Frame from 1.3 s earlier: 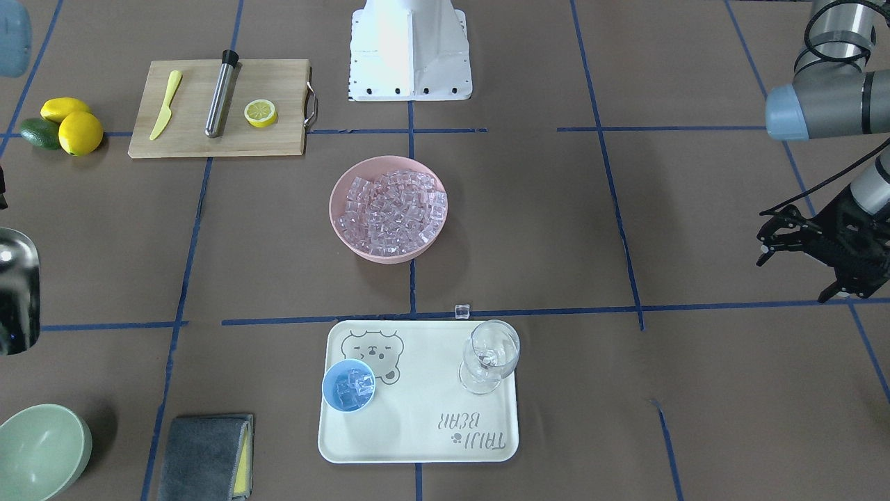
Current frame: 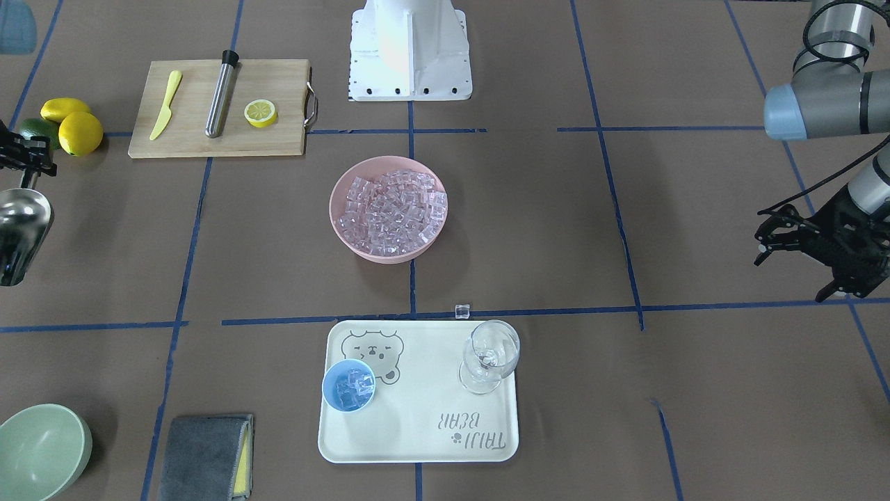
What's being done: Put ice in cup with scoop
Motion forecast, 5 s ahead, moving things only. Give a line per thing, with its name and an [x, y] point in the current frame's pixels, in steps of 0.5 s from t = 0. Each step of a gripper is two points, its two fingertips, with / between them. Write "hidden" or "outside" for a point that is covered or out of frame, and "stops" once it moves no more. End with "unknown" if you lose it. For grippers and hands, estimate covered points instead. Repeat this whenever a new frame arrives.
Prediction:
metal ice scoop: [19, 225] [48, 228] [75, 231] [78, 233] stops
robot's left gripper: [815, 295]/[759, 262] [814, 297]/[758, 264] [816, 299]/[758, 265] [817, 300]/[759, 266] [817, 301]/[759, 267] [817, 301]/[759, 267] [817, 302]/[759, 268] [837, 300]/[776, 267] outside/[852, 270] outside outside
robot's right gripper: [54, 171]/[41, 172] [93, 181]/[81, 182] [105, 181]/[94, 181] [109, 184]/[98, 185] [109, 184]/[96, 186] [118, 182]/[86, 185] [91, 183]/[40, 189] [48, 205]/outside [29, 209]/outside outside outside

